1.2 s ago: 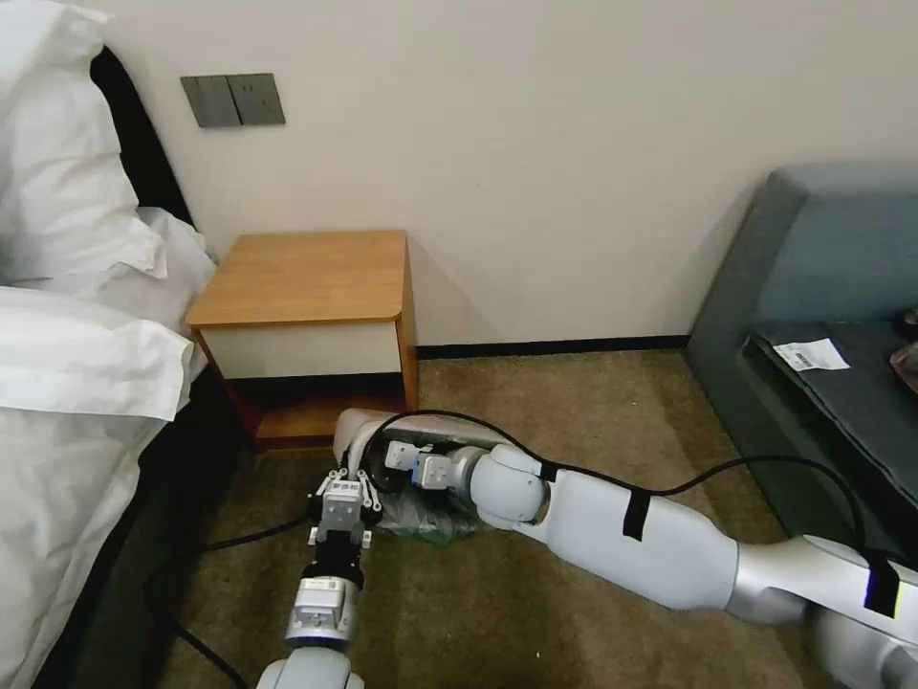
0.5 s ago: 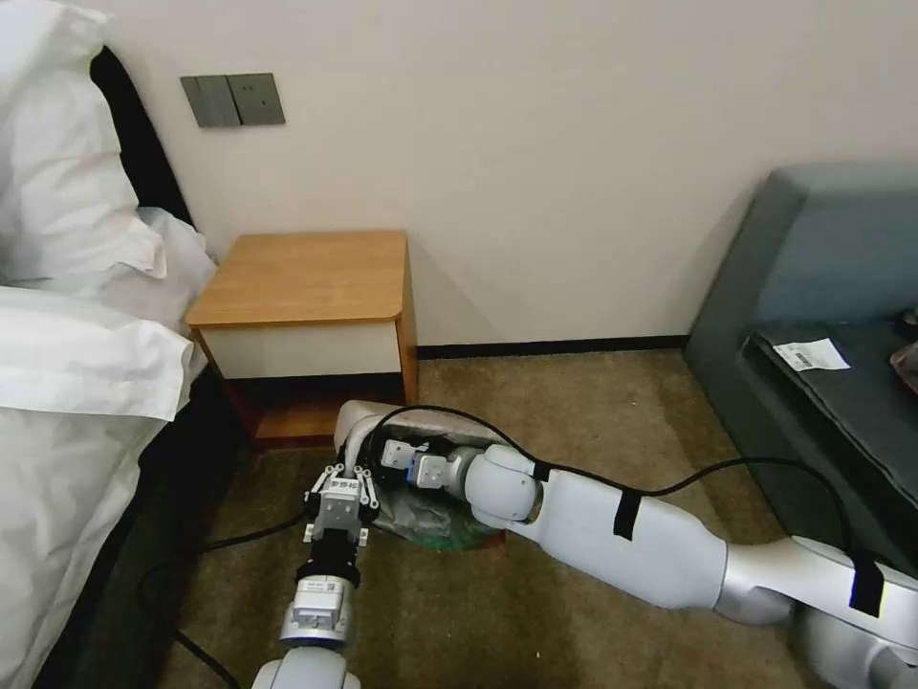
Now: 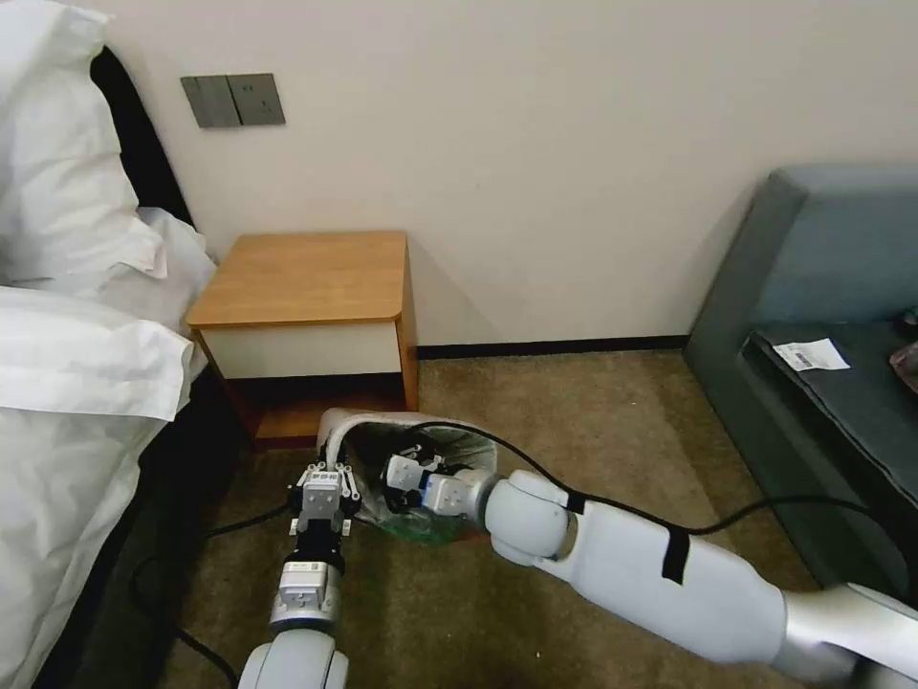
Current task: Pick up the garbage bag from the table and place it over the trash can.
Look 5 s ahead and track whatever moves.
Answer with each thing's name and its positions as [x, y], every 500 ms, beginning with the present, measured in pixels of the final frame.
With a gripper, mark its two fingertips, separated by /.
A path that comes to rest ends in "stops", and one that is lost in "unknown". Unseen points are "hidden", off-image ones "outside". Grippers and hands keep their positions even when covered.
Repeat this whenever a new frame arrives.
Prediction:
green trash can: [410, 479] [422, 488] [433, 497] [445, 505] [453, 535] [450, 529] [447, 523] stops
translucent garbage bag: [412, 475] [424, 484] [436, 492] [448, 501] [456, 531] [453, 523] [451, 515] [449, 508] [449, 503] stops
robot's left gripper: [335, 431]/[340, 431] [330, 428]/[334, 428] [331, 437]/[335, 437] [363, 473]/[366, 472] [373, 500]/[377, 499] [375, 511]/[378, 510] [366, 513]/[390, 506] [351, 512]/[403, 497] [344, 497]/[399, 484] [321, 446]/[381, 441] [313, 423]/[373, 421]
robot's right gripper: [376, 459]/[376, 459] [390, 461]/[390, 461] [442, 423]/[442, 424] [543, 349]/[506, 371] [553, 351]/[482, 395] [537, 364]/[466, 412] [539, 368]/[468, 412] [539, 370]/[469, 413] [542, 369]/[472, 410] [570, 381]/[500, 404] [579, 415]/[516, 424]

